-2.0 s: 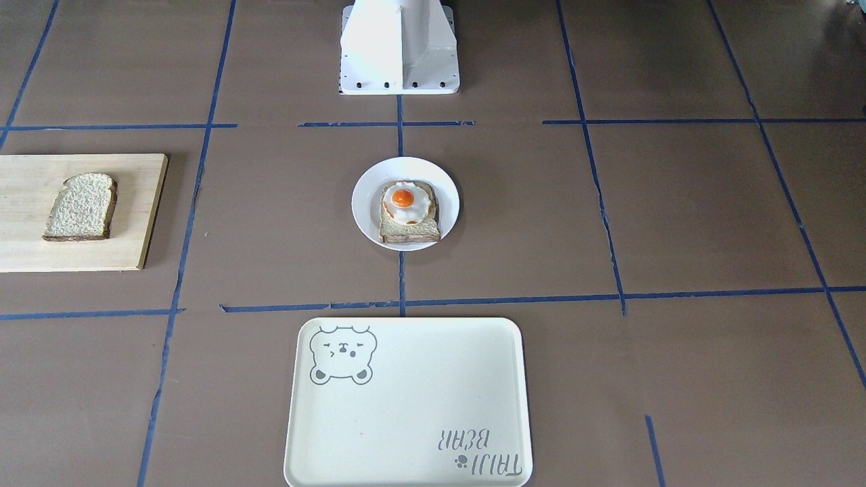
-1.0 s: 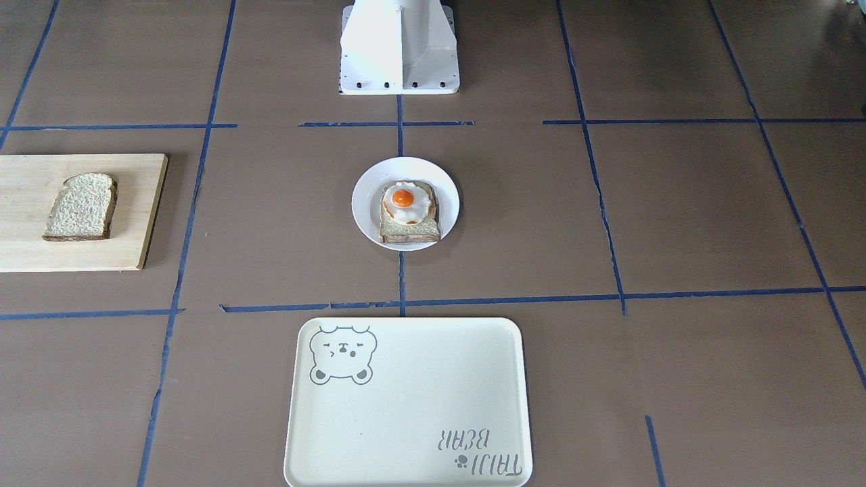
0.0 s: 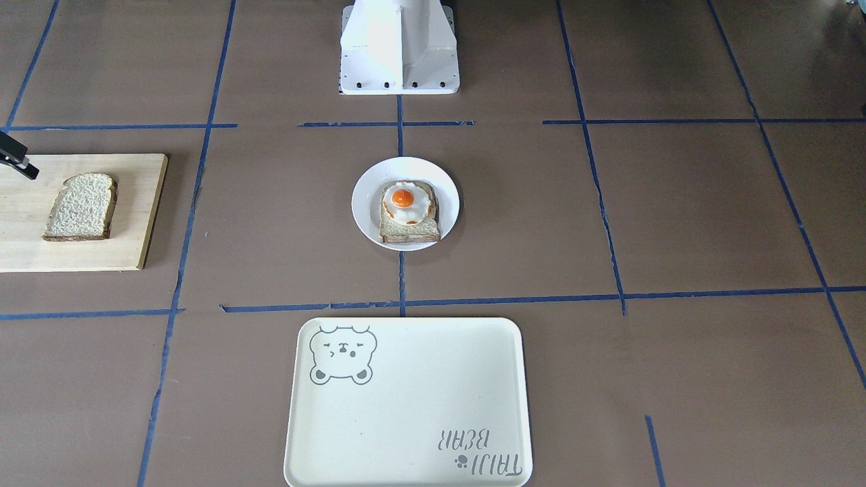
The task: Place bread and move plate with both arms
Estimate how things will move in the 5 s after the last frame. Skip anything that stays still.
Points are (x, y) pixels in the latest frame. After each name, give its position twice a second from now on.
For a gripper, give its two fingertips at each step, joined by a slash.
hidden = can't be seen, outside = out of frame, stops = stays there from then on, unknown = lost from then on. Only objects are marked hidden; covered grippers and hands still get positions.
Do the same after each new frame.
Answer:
plain bread slice: (81, 207) (81, 207) (85, 206) (93, 205) (100, 203) (118, 198) (140, 191) (191, 198) (287, 198) (363, 198) (413, 199)
robot's right gripper: (35, 175)/outside (73, 186)/(38, 190) (87, 191)/(56, 193) (80, 193)/(69, 194) (79, 191)/(77, 191) (93, 180)/(91, 180) (113, 169)/(112, 170) (164, 175)/(163, 175) (255, 177)/(254, 177) (353, 168)/(352, 168) (394, 174)/(393, 174)

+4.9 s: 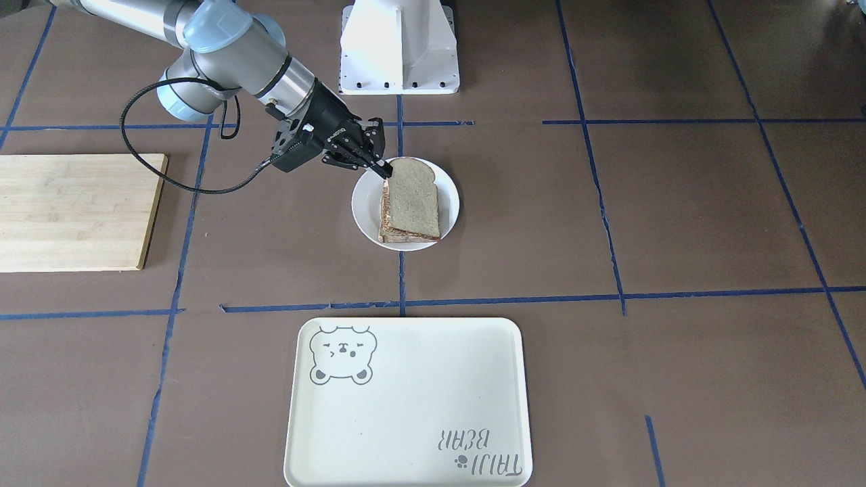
robot's left gripper: outside/(865, 113) outside/(865, 113) outside/(865, 113) outside/(865, 113) outside/(865, 114) outside outside outside/(858, 150) (839, 158)/(796, 134) (719, 167)/(683, 143) (600, 188)/(564, 170)
robot's right gripper: (390, 173)/(389, 174) (394, 179)/(393, 179) (387, 183)/(386, 183) (384, 183)/(372, 187) (338, 206)/(299, 213) (234, 230)/(188, 238) (75, 210)/(22, 224) outside outside stops

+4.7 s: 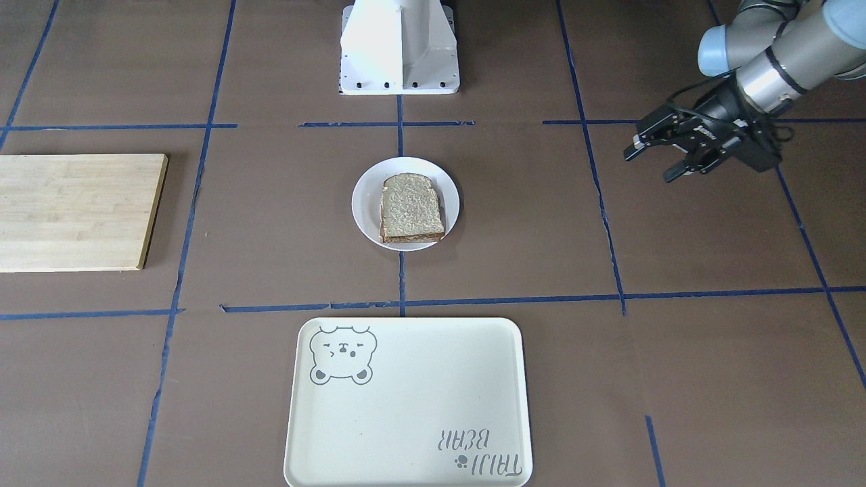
plain bread slice: (411, 206) (411, 206) (411, 206) (411, 206) (409, 205) (399, 203) (389, 200) (389, 213) (389, 226) (390, 246) (389, 338)
round white plate: (405, 203) (405, 203) (405, 203) (405, 203) (403, 203) (397, 204) (391, 204) (391, 215) (391, 226) (391, 245) (394, 332)
egg-topped bread slice: (409, 214) (409, 214) (409, 214) (409, 214) (407, 214) (400, 213) (394, 212) (395, 225) (397, 237) (398, 257) (404, 345)
robot's left gripper: (664, 177)/(627, 157) (543, 195)/(510, 176) (474, 194)/(444, 174) (461, 192)/(435, 175) (457, 197)/(434, 183) (449, 199)/(431, 190) (436, 195)/(434, 194) (431, 187)/(430, 186) (427, 174)/(426, 173) (441, 223)/(440, 223) (450, 326)/(449, 326)

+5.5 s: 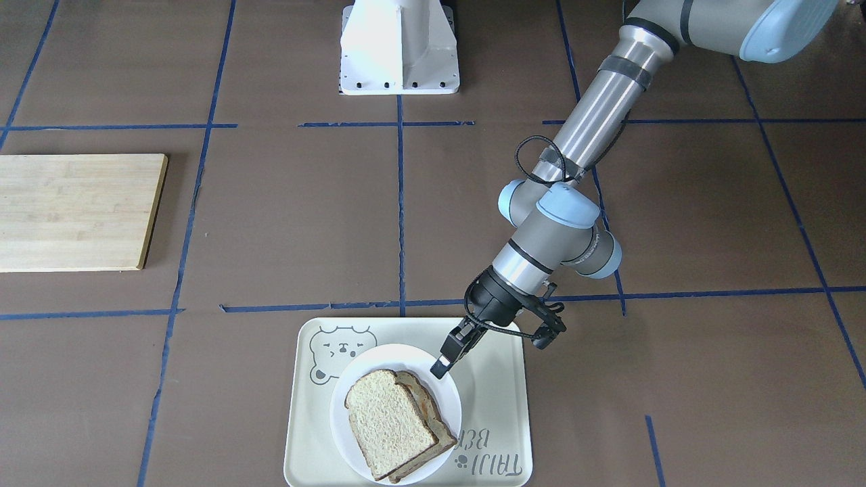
robot's left gripper: (437, 372)/(436, 373) (443, 368)/(431, 375) (461, 337)/(434, 350) (529, 290)/(486, 296) (661, 243)/(603, 236) (839, 202)/(772, 190) outside/(858, 138) outside/(848, 116) outside/(847, 119) stops

